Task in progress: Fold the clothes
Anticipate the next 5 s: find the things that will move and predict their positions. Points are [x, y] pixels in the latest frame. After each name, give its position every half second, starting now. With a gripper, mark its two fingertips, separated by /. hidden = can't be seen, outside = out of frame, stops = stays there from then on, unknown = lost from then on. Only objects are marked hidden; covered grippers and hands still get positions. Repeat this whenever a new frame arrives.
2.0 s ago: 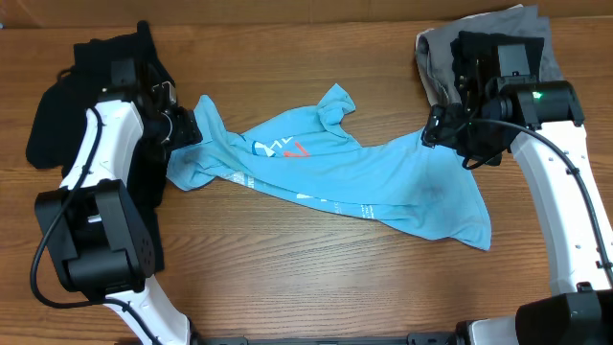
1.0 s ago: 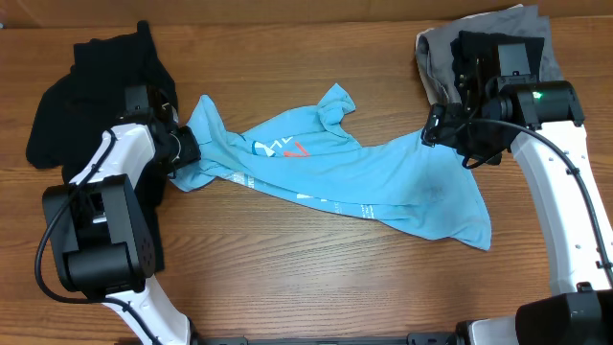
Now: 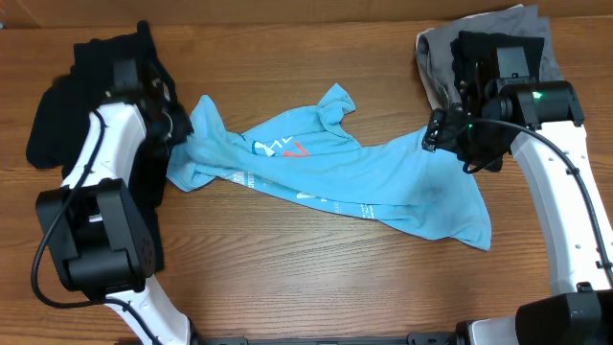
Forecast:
light blue T-shirt: [343, 172] [341, 172] [341, 172] [341, 172] [341, 172] [341, 172] [342, 172] [341, 161] [323, 138] [263, 241] [293, 239]
robot's left gripper: [185, 138]/[185, 138] [187, 106]/[187, 105] [201, 107]/[201, 107] [196, 112]/[196, 112] [195, 112]/[195, 112] [195, 112]/[195, 112] [194, 111]/[195, 111] [188, 101]/[188, 101] outside outside outside
robot's right gripper: [424, 143]/[464, 157] [413, 181]/[448, 198] [407, 201]/[440, 220] [405, 201]/[437, 220] [411, 179]/[440, 196] [426, 187]/[430, 189] [439, 190]/[445, 194] [447, 182]/[447, 182] [607, 70]/[608, 71] outside outside

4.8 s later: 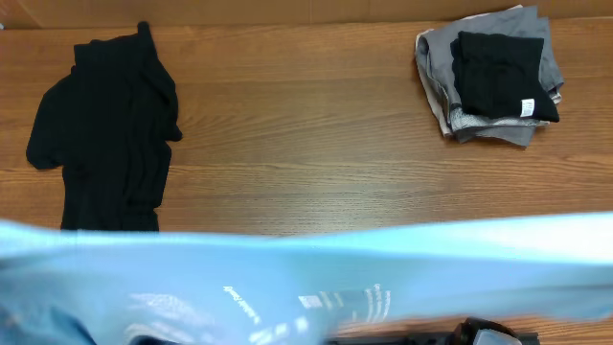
light blue T-shirt: [268, 283] [330, 172] [297, 111] [296, 127] [297, 142] [299, 125] [302, 107] [288, 157] [278, 193] [282, 177] [285, 161]
robot's left gripper: outside [12, 20]/[12, 20] [95, 7]/[96, 7] [123, 40]/[123, 40] [144, 65]/[144, 65] [160, 73]/[160, 73] [84, 15]/[84, 15] outside outside outside [96, 47]/[96, 47]
robot's right gripper: outside outside [484, 16]/[484, 16] [474, 38]/[474, 38] [470, 61]/[470, 61] [454, 65]/[454, 65] [540, 26]/[540, 26] outside outside [507, 32]/[508, 32] [469, 13]/[469, 13]

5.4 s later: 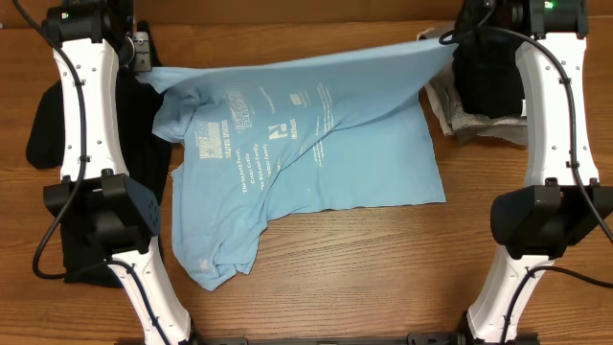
light blue T-shirt: [287, 149] [285, 158] [284, 166] stops
robot's left gripper: [132, 67]/[132, 67] [152, 92]/[152, 92] [158, 92]/[159, 92] [173, 132]/[173, 132] [171, 133]/[171, 133] [169, 128]/[169, 128] [147, 128]/[186, 125] [103, 72]/[159, 67] [61, 72]/[138, 66] [118, 137]/[176, 126] [148, 155]/[196, 148]
robot's right gripper: [465, 36]/[466, 36] [455, 62]/[455, 62] [435, 90]/[435, 90] [435, 115]/[435, 115] [438, 119]/[438, 119] [449, 111]/[449, 111] [435, 116]/[461, 123] [453, 90]/[490, 103] [458, 118]/[504, 134] [411, 150]/[455, 166] [403, 155]/[447, 172]

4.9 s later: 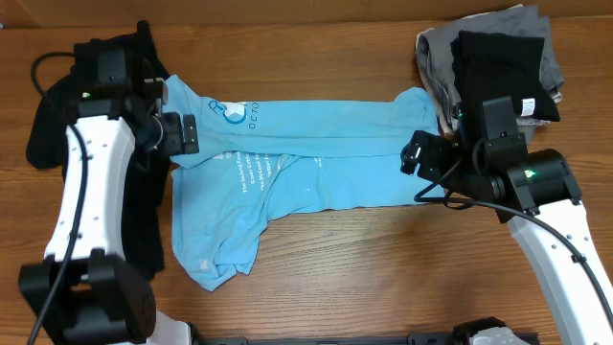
robot's left gripper: [144, 150]/[193, 142] [160, 166]/[203, 159] [143, 164]/[158, 158] [160, 161]/[160, 161] [156, 156]/[156, 156] [158, 162]/[159, 162] [129, 163]/[130, 163] [90, 145]/[114, 127] [48, 66]/[87, 46] [97, 76]/[146, 65] [175, 151]/[209, 144]
robot's right gripper: [403, 155]/[447, 172] [404, 154]/[450, 172] [401, 154]/[447, 172] [401, 154]/[446, 172] [401, 155]/[446, 172] [401, 156]/[446, 174] [401, 157]/[447, 174] [402, 146]/[449, 165] [426, 155]/[476, 177] [448, 195]/[498, 221] [420, 185]/[466, 211]

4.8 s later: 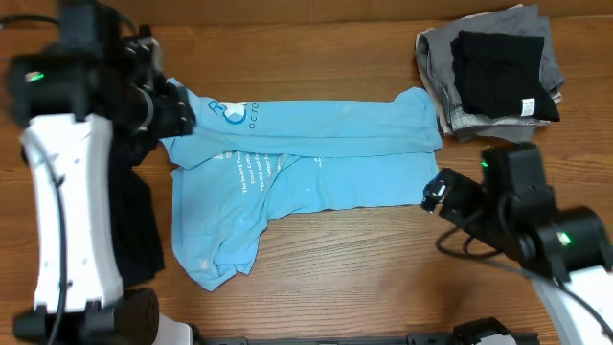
light blue T-shirt: [284, 169] [284, 169] [284, 169] [284, 169] [284, 169] [284, 169] [287, 164] [291, 159] [295, 155] stops
robot's left gripper: [158, 130]/[196, 122] [193, 196]/[222, 190] [208, 215]/[239, 213] [196, 236]/[234, 230] [211, 270]/[246, 262] [216, 288]/[254, 276] [211, 283]/[249, 263] [232, 280]/[233, 280] [236, 219]/[236, 219] [232, 217]/[232, 217] [231, 217]/[231, 217]
robot's right gripper: [427, 190]/[473, 217] [424, 176]/[468, 203] [430, 175]/[470, 203] [417, 197]/[456, 223] [416, 195]/[455, 219] [417, 193]/[457, 217] [418, 193]/[457, 216] [418, 192]/[457, 215] [415, 190]/[448, 210] [414, 191]/[441, 209] [421, 188]/[434, 198]

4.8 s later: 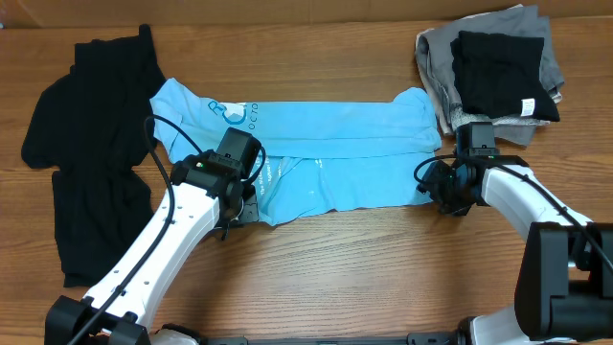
light blue T-shirt: [295, 155] [295, 155] [300, 161] [298, 157] [297, 154] [297, 156] [297, 158] [297, 158] [297, 158] [299, 163] [301, 167]
robot's left gripper: [232, 218]/[232, 218] [228, 216]/[228, 216] [212, 214]/[212, 214] [195, 191]/[196, 191] [195, 138]/[195, 138] [188, 145]/[221, 141] [177, 128]/[224, 124] [176, 105]/[226, 104] [176, 106]/[226, 104] [176, 107]/[226, 106] [170, 108]/[220, 105]
robot's right gripper: [418, 187]/[437, 201] [428, 194]/[428, 195] [433, 213]/[434, 213] [449, 222]/[449, 222] [446, 193]/[446, 193] [427, 168]/[454, 187] [422, 174]/[456, 194] [419, 176]/[455, 193] [420, 167]/[454, 182] [429, 175]/[433, 177] [436, 194]/[436, 194]

